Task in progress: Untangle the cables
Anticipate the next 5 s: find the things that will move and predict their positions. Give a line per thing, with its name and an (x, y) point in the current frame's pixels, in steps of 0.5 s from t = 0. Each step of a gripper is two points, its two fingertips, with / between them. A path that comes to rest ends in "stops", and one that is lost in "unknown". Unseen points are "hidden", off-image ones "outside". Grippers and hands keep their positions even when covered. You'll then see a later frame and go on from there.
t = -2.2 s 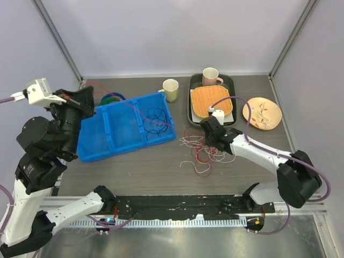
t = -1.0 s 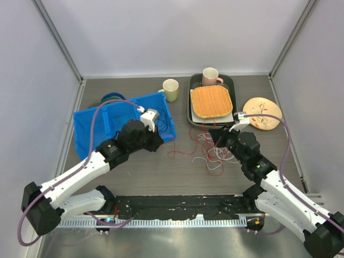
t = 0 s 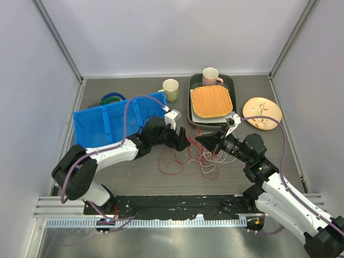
red cable: (179, 155) (180, 155) (182, 155) (182, 153) (162, 154) (130, 160) (127, 163) (165, 154) (174, 160) (170, 166) (169, 166)
red cable: (206, 147) (206, 148) (206, 148) (213, 146) (219, 148) (223, 149) stops
white cable: (212, 157) (212, 157) (211, 156) (212, 152) (215, 151) (217, 151) stops
robot's left gripper: (179, 137)/(190, 143) (189, 134)/(198, 140) (197, 136)/(198, 137) (181, 133)/(182, 133) (146, 130)/(146, 129) (108, 139)/(108, 139) (119, 138)/(119, 138) (173, 133)/(173, 133) (172, 146)/(172, 146) (162, 160)/(173, 161) (155, 163)/(174, 165)
robot's right gripper: (196, 137)/(196, 137) (196, 138)/(196, 137) (198, 136)/(198, 136) (211, 128)/(211, 128) (241, 131)/(242, 132) (250, 134)/(250, 134) (243, 130)/(244, 131) (230, 132)/(233, 133) (225, 131)/(237, 136) (228, 128)/(241, 134) (226, 129)/(240, 135)

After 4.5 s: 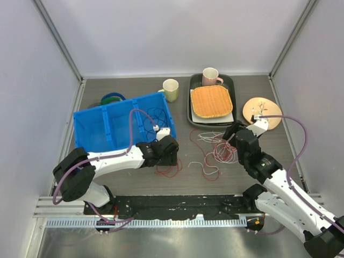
red cable: (169, 166) (169, 166) (169, 166) (169, 166) (169, 166) (166, 166) (164, 157) (147, 130) (126, 110) (125, 107) (127, 119)
robot's left gripper: (161, 160)/(175, 160) (154, 163)/(173, 164) (144, 163)/(164, 162) (158, 163)/(177, 165) (164, 163)/(176, 165) (170, 163)/(170, 164) (165, 140)/(166, 140) (140, 100)/(141, 100) (107, 81)/(108, 81) (110, 71)/(111, 71) (109, 88)/(109, 88)

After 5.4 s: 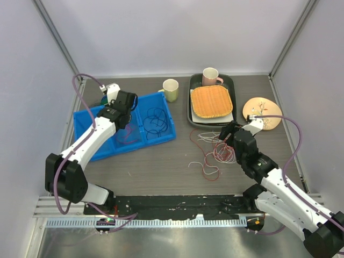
red cable: (211, 155) (211, 155) (211, 155) (211, 155) (211, 155) (207, 157) (200, 162) (202, 164) (203, 166) (201, 164) (195, 161)
red cable: (223, 149) (223, 149) (223, 149) (223, 149) (223, 149) (216, 150) (207, 154) (208, 155) (210, 156) (206, 156) (197, 153)
white cable: (218, 152) (218, 152) (218, 152) (218, 152) (219, 152) (215, 154) (207, 158) (207, 158) (207, 159) (205, 158) (198, 157)
robot's left gripper: (118, 116)/(118, 116) (112, 124)/(130, 115) (126, 134)/(143, 127) (130, 140)/(146, 134) (126, 138)/(143, 133) (141, 141)/(156, 139) (175, 151)/(187, 158) (193, 148)/(207, 158) (198, 143)/(212, 150) (209, 147)/(209, 147) (186, 130)/(187, 130)
robot's right gripper: (223, 128)/(236, 133) (222, 129)/(235, 134) (215, 133)/(228, 137) (229, 133)/(246, 141) (233, 143)/(235, 144) (205, 131)/(205, 131) (192, 139)/(192, 139) (196, 137)/(196, 137) (202, 134)/(202, 134) (205, 134)/(208, 135) (205, 137)/(215, 139)

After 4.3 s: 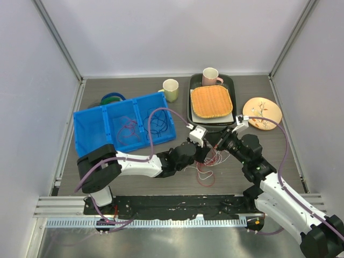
red cable: (203, 166) (197, 162) (191, 158) (187, 157) (182, 150) (180, 146) (178, 147) (183, 151) (206, 155) (208, 158) (207, 158)
red cable: (210, 156) (200, 154) (191, 152) (188, 152) (192, 145) (213, 142) (226, 145) (226, 147) (221, 145) stops
white cable: (207, 159) (201, 157) (194, 156) (193, 154) (199, 147) (218, 144) (230, 145) (228, 146) (223, 145) stops
robot's left gripper: (209, 147)/(210, 148) (196, 137)/(197, 137) (176, 130)/(177, 131) (159, 135)/(160, 135) (143, 135)/(144, 135) (117, 133)/(118, 133) (97, 133)/(98, 132) (142, 133)/(143, 133) (188, 155)/(191, 157) (194, 163)/(204, 174) (199, 163)/(209, 175)
robot's right gripper: (204, 134)/(204, 134) (208, 134)/(218, 137) (192, 142)/(201, 142) (190, 149)/(199, 148) (206, 140)/(206, 140) (253, 139)/(253, 139) (268, 146)/(268, 146) (251, 140)/(251, 140) (237, 133)/(237, 133) stops

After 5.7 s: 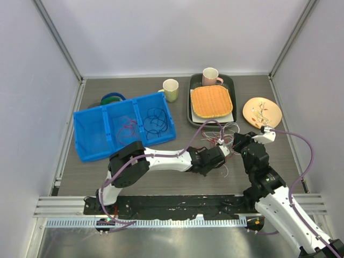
red cable: (210, 155) (200, 146) (176, 136) (170, 140) (165, 145) (162, 145) (158, 142) (161, 135) (141, 142) (129, 147) (134, 146)
red cable: (220, 144) (216, 144) (202, 138) (194, 143) (186, 148) (182, 149) (189, 144) (221, 129) (221, 137) (222, 143) (222, 145)
white cable: (223, 145) (221, 145) (212, 140) (205, 142) (198, 145) (201, 143) (205, 140) (218, 138) (217, 140) (216, 142) (214, 141)
robot's left gripper: (204, 167)/(204, 167) (179, 143)/(179, 143) (126, 125)/(127, 125) (108, 127)/(108, 126) (144, 134)/(144, 134) (147, 137)/(148, 137) (136, 134)/(136, 134) (128, 134)/(128, 134) (120, 133)/(121, 133) (115, 133)/(116, 133) (121, 124)/(122, 123)
robot's right gripper: (236, 134)/(236, 134) (243, 138)/(244, 138) (254, 144)/(254, 144) (269, 148)/(269, 149) (218, 135)/(231, 138) (176, 161)/(187, 152) (183, 153)/(183, 152) (230, 128)/(231, 128) (236, 136)/(240, 138) (234, 146)/(246, 152) (217, 137)/(231, 141)

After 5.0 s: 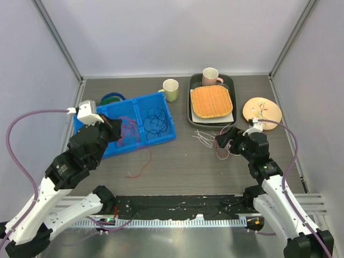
red cable: (134, 146) (123, 117) (117, 106) (116, 108) (124, 123) (127, 128) (126, 135) stops
red cable: (222, 145) (222, 145) (222, 145) (222, 145) (222, 145) (222, 145) (222, 145) (222, 145) (218, 143) (197, 138) (190, 154)
white cable: (214, 141) (214, 141) (214, 141) (214, 141) (214, 141) (214, 141) (214, 141) (214, 141) (214, 141) (205, 141) (197, 150)
robot's left gripper: (120, 119)/(121, 119) (103, 90)/(104, 89) (98, 68)/(99, 68) (100, 79)/(101, 78) (117, 110)/(118, 109) (121, 115)/(122, 115) (116, 122)/(130, 112) (127, 118)/(143, 111) (142, 134)/(158, 132) (159, 140)/(172, 143) (169, 147)/(182, 151)
robot's right gripper: (217, 137)/(230, 141) (219, 138)/(232, 143) (219, 138)/(232, 143) (219, 138)/(232, 143) (218, 140)/(232, 145) (218, 140)/(232, 145) (218, 140)/(232, 146) (221, 140)/(235, 147) (223, 146)/(224, 146) (206, 138)/(206, 138) (198, 152)/(198, 152)

